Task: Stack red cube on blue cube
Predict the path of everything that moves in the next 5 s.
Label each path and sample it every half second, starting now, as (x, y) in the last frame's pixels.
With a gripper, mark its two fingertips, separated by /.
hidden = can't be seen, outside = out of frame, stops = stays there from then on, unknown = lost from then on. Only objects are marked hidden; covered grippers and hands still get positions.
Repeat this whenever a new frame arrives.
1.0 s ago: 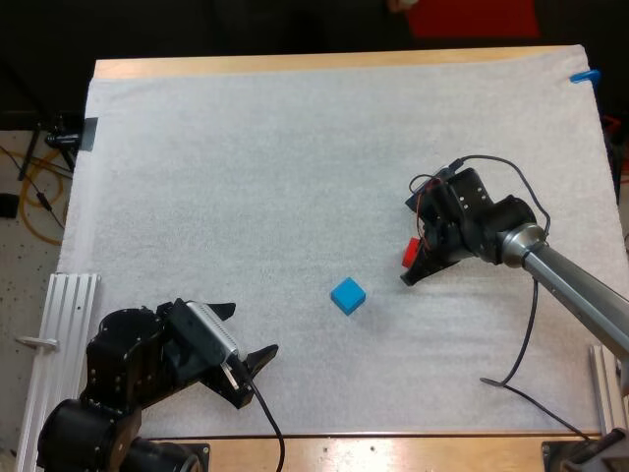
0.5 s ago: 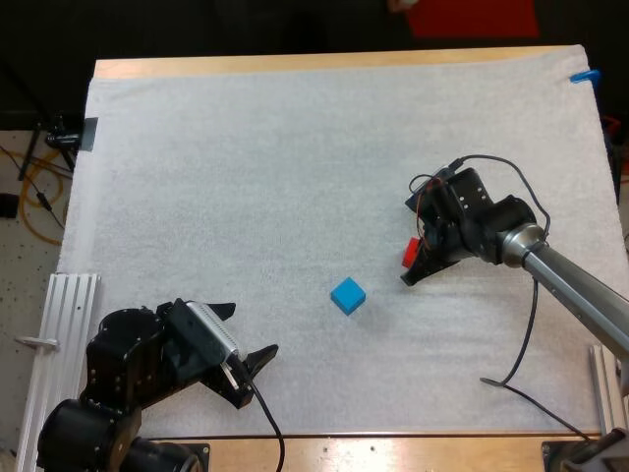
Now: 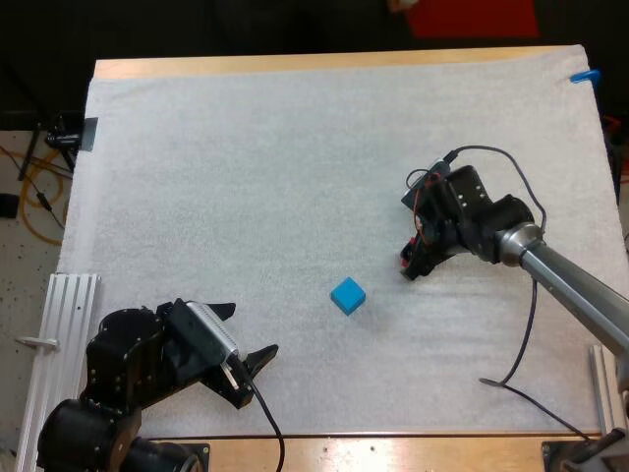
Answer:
red cube: (416, 254) (416, 254) (388, 260) (364, 269) (352, 287) stops
robot's left gripper: (234, 312)/(274, 344) (234, 312)/(274, 344) (233, 316)/(273, 348) (233, 316)/(273, 348) (233, 316)/(273, 348) (233, 316)/(273, 348) (233, 316)/(273, 348) (233, 308)/(273, 340) (177, 236)/(226, 249) (166, 217)/(219, 233) (138, 284)/(200, 307)
robot's right gripper: (410, 254)/(428, 214) (410, 266)/(425, 232) (396, 241)/(405, 216) (356, 280)/(358, 252) (346, 294)/(348, 268) (343, 297)/(346, 270) (342, 303)/(346, 259) (345, 274)/(354, 227) (456, 156)/(496, 126) (608, 154)/outside (600, 239)/outside

